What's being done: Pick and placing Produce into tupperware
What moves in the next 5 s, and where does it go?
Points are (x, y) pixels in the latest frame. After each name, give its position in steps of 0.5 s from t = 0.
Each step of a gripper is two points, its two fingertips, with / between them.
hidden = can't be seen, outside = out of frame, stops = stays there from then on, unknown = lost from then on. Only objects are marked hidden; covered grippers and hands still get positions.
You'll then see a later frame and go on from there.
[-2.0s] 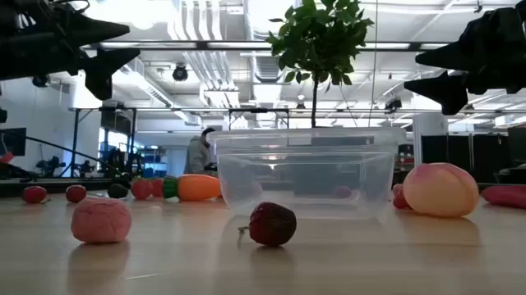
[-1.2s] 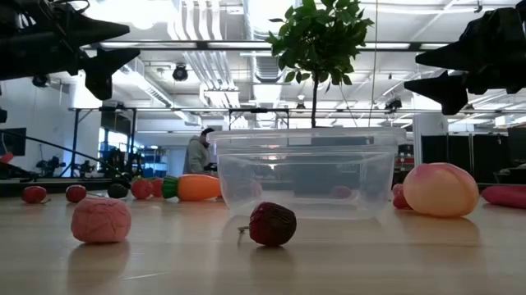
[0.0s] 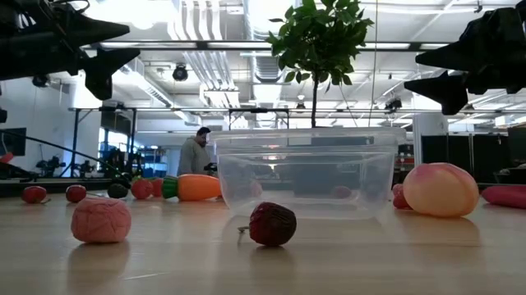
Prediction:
robot's left gripper: (134, 58)/(125, 41) (134, 58)/(125, 41) (133, 49)/(123, 30) (133, 47)/(123, 25) (135, 54)/(128, 33) stops
robot's right gripper: (415, 63)/(404, 86) (408, 55)/(403, 82) (418, 12)/(408, 50) outside (430, 55)/(457, 72) (422, 50)/(446, 65) (422, 100)/(447, 107) (406, 157)/(428, 158) (400, 197)/(414, 192) (394, 199)/(403, 195) (404, 198)/(408, 196)

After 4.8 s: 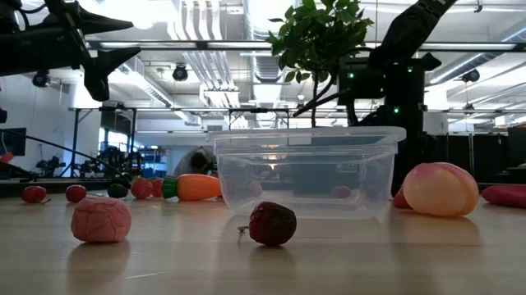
robot's left gripper: (136, 56)/(130, 35) (136, 56)/(130, 35) (136, 57)/(130, 36) (136, 55)/(129, 34) (136, 55)/(129, 34) (136, 55)/(129, 33) (138, 59)/(131, 38) (140, 61)/(133, 40) (137, 85)/(128, 68) (136, 85)/(126, 75) (136, 85)/(126, 75)
robot's right gripper: (395, 198)/(402, 195) (408, 189)/(412, 188) (355, 105)/(359, 113) (329, 116)/(341, 124) (398, 148)/(429, 150) (406, 183)/(438, 184) (412, 190)/(443, 191) (416, 200)/(441, 201) (419, 201)/(441, 201) (422, 200)/(434, 200) (359, 138)/(368, 142)

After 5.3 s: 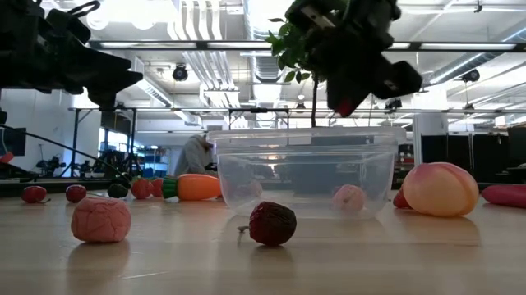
red cherry: (345, 107) (346, 196) (365, 199) (365, 199) (361, 199) (353, 199) stops
peach: (441, 189) (441, 189) (441, 189) (441, 189) (440, 189) (440, 189) (445, 189) (450, 189) (447, 188) (409, 114) (336, 62)
robot's right gripper: (333, 110)/(343, 116) (347, 112)/(364, 119) (441, 92)/(459, 106) (455, 157)/(481, 153) (413, 171)/(449, 172) (427, 209)/(468, 204) (417, 204)/(468, 205) (428, 218)/(460, 208) (428, 212)/(452, 205) (438, 98)/(459, 115) (314, 76)/(338, 87)

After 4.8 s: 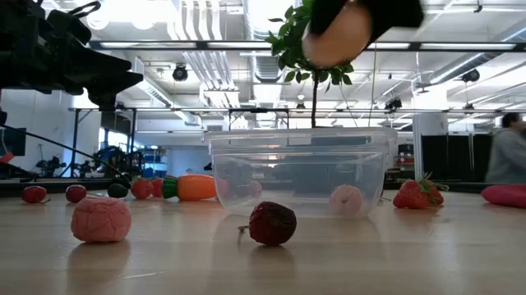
peach: (337, 35) (335, 102) (332, 169) (332, 182) stops
red strawberry: (429, 193) (429, 193) (429, 193) (429, 193) (429, 193) (429, 193) (429, 193) (430, 193) (431, 193) (434, 193) (428, 170)
robot's right gripper: (317, 37)/(341, 62) (331, 86)/(359, 94) (421, 116)/(428, 125) (430, 151)/(435, 153) (424, 172)/(430, 169) (432, 204)/(434, 194) (420, 204)/(430, 204) (405, 191)/(427, 200) (408, 200)/(427, 205) (419, 203)/(430, 205) (412, 175)/(421, 181)

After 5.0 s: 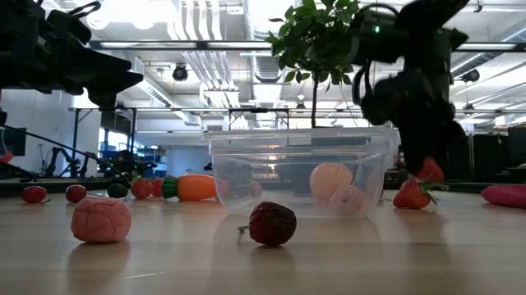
red strawberry: (428, 170) (334, 61) (248, 190) stops
dark red cherry: (376, 194) (376, 194) (376, 194) (376, 194) (376, 194) (376, 194) (376, 194) (375, 194) (374, 193) (358, 192) (320, 190)
robot's right gripper: (412, 175)/(421, 181) (318, 58)/(329, 77) (311, 99)/(332, 110) (368, 121)/(395, 126) (369, 172)/(395, 176) (363, 188)/(387, 190) (365, 189)/(387, 192) (356, 193)/(377, 195) (361, 197)/(377, 199) (366, 173)/(375, 175) (321, 88)/(332, 100)

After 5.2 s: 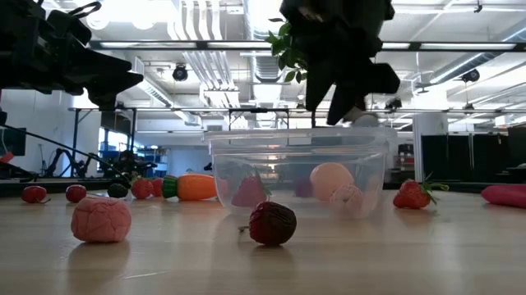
clear plastic container: (299, 172) (299, 172) (299, 172) (297, 171) (285, 167) (265, 172) stops
small pink round fruit: (347, 200) (347, 200) (347, 200) (345, 200) (334, 198) (312, 197) (310, 197) stops
peach: (331, 182) (331, 182) (331, 182) (330, 182) (322, 181) (316, 181) stops
dark red cherry: (305, 189) hidden hidden hidden hidden (237, 193) (236, 193) stops
robot's right gripper: (309, 109)/(327, 122) (353, 125)/(371, 133) (359, 159)/(372, 167) (348, 186)/(358, 189) (332, 197)/(344, 199) (327, 175)/(339, 178) (352, 170)/(352, 164) (348, 189)/(349, 181) (340, 203)/(340, 195) (334, 199)/(337, 195) (338, 198)/(339, 196)

